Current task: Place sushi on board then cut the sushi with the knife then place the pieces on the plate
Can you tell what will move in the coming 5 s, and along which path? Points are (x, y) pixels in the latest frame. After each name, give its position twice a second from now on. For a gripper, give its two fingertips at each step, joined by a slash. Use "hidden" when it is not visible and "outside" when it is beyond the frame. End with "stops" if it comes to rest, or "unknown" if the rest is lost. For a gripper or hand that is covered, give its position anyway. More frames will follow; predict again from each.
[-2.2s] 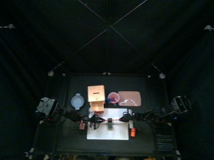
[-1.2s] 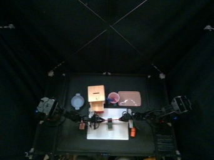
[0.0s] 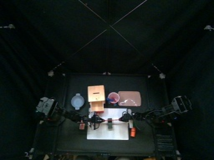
red plastic knife: (113, 120) (113, 120) (113, 120) (114, 121) (114, 123) stops
left gripper: (105, 121)/(105, 120) (105, 121)/(105, 120) (105, 121)/(105, 120) (105, 122)/(105, 121) (106, 124)/(106, 123) stops

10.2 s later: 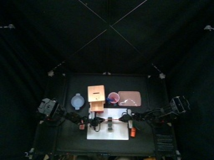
red plastic knife: (113, 120) (113, 121) (113, 119) (113, 119) (115, 119) (117, 119) (118, 118) (118, 118) (118, 119) (118, 121) (120, 120)
left gripper: (105, 120)/(105, 120) (105, 121)/(105, 120) (105, 119)/(105, 119) (105, 119)/(105, 119) (106, 120)/(106, 114) (106, 119)/(105, 113) (104, 118)/(104, 112) stops
right gripper: (118, 119)/(118, 120) (118, 120)/(118, 121) (117, 119)/(117, 120) (118, 119)/(118, 120) (121, 119)/(121, 120) (122, 119)/(122, 120) (123, 119)/(123, 120) (124, 119)/(123, 120) (124, 120)/(124, 121) (124, 120)/(124, 121) (127, 119)/(127, 120)

